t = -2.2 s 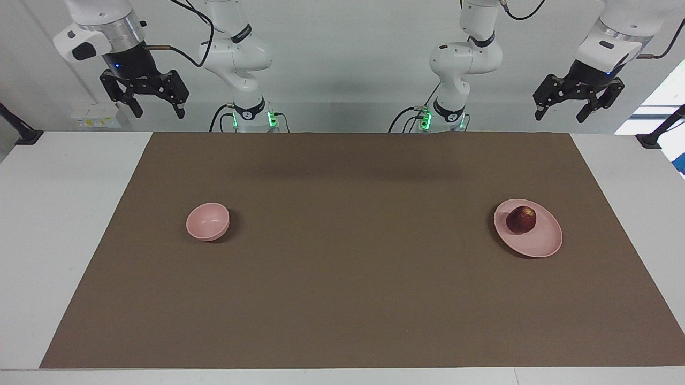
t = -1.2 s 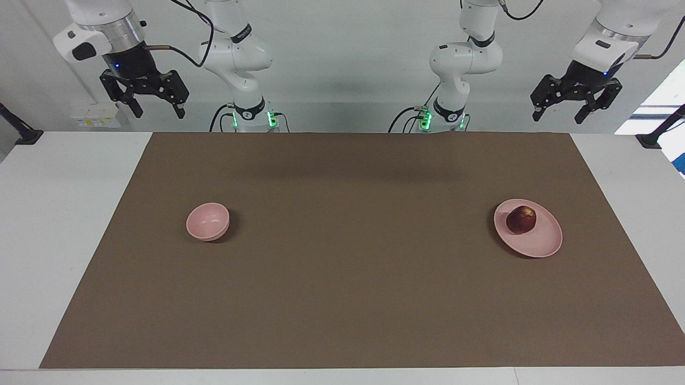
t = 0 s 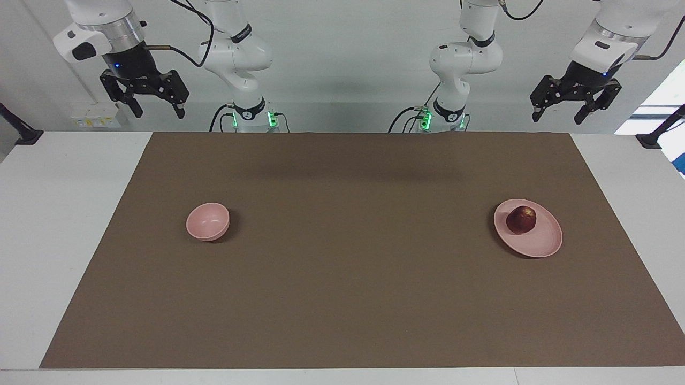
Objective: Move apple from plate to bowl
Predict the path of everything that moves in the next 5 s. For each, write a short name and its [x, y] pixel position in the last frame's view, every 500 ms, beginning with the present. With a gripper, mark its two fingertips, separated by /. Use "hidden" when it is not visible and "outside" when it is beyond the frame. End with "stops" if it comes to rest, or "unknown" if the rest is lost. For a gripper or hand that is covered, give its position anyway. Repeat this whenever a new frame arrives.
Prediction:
dark red apple: [521, 219] [521, 219] [521, 219] [521, 219] [521, 219] [521, 219] [520, 219] [521, 212] [496, 196] [452, 178] [413, 164]
robot's left gripper: [537, 119]/[576, 121] [534, 123]/[572, 125] [526, 158]/[561, 159] [521, 183]/[554, 186] [513, 211]/[544, 213] [508, 217]/[538, 219] [511, 219]/[533, 221] [513, 205]/[536, 207] [471, 181]/[490, 186] [435, 168]/[450, 175] [414, 156]/[424, 166]
robot's right gripper: [141, 114]/[180, 115] [141, 114]/[180, 115] [141, 114]/[180, 115] [141, 114]/[180, 115] [141, 114]/[180, 115] [141, 114]/[180, 115] [141, 114]/[180, 115] [140, 113]/[179, 114] [164, 123]/[198, 125] [222, 147]/[251, 152] [273, 155]/[290, 166]

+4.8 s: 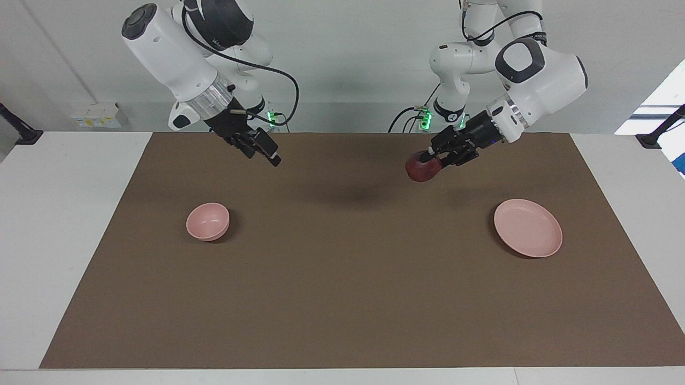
dark red apple: [423, 167] [404, 165] [390, 168] [386, 169] [387, 169] [387, 169] [387, 169] [387, 170] [386, 171] [385, 173] [350, 180]
robot's left gripper: [420, 158]/[431, 167] [399, 159]/[409, 169] [386, 159]/[397, 170] [386, 159]/[397, 170] [385, 160]/[396, 170] [386, 161]/[397, 170] [385, 160]/[396, 170] [386, 161]/[396, 170] [386, 161]/[396, 170] [385, 157]/[405, 169] [409, 165]/[436, 170]
robot's right gripper: [262, 157]/[283, 165] [301, 155]/[311, 170] [336, 155]/[343, 175] [358, 152]/[368, 172] [367, 157]/[376, 175] [374, 164]/[385, 183] [379, 161]/[391, 179] [381, 163]/[391, 179] [381, 163]/[391, 179] [377, 167]/[388, 182] [335, 173]/[345, 187]

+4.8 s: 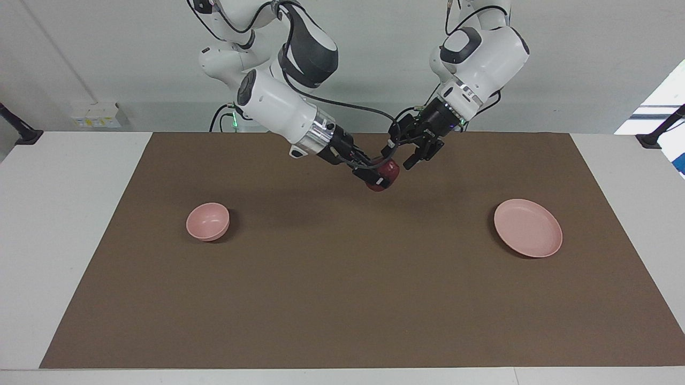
dark red apple: [382, 174] [297, 190] [224, 207] [206, 216] [204, 221] stops
robot's left gripper: [391, 161]/[415, 170] [443, 172]/[473, 175] [490, 172]/[524, 175] [527, 141]/[566, 144] [533, 129]/[573, 131] [537, 130]/[577, 131] stops
robot's right gripper: [356, 172]/[366, 187] [289, 186]/[304, 198] [214, 205]/[237, 210] [195, 216]/[218, 219] [194, 220]/[218, 223] [196, 223]/[220, 227] [197, 224]/[220, 227] [197, 221]/[223, 225] [187, 219]/[215, 223] [169, 184]/[203, 188] [157, 130]/[194, 135]

